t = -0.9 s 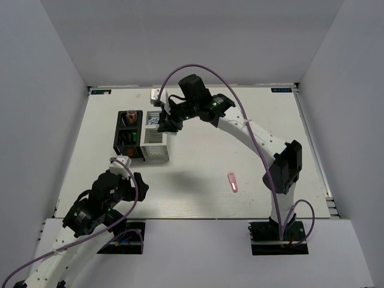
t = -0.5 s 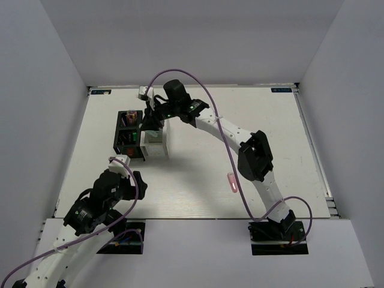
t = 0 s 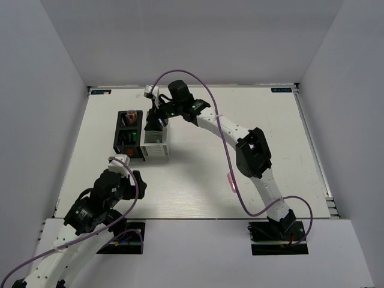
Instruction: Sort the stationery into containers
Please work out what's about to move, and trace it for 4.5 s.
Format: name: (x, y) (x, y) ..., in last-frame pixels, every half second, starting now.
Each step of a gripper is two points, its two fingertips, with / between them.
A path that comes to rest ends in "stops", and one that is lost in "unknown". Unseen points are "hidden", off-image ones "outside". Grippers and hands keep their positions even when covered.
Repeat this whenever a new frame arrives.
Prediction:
pink translucent cutter: (233, 182) (233, 182) (233, 182) (233, 182) (233, 182) (219, 171) (175, 137) (155, 135) (153, 139) (152, 141)
robot's left gripper: (128, 182)/(145, 184) (128, 182)/(146, 184) (130, 182)/(148, 185) (131, 182)/(148, 185) (131, 182)/(148, 185) (131, 182)/(148, 185) (131, 182)/(148, 185) (130, 182)/(148, 185) (136, 183)/(141, 184) (137, 183)/(140, 184)
robot's right gripper: (145, 128)/(147, 120) (197, 123)/(197, 123) (234, 168)/(241, 165) (228, 175)/(236, 172) (230, 178)/(236, 177) (215, 170)/(218, 169) (170, 134)/(171, 130) (150, 132)/(150, 127) (149, 133)/(150, 128) (167, 117)/(177, 102)

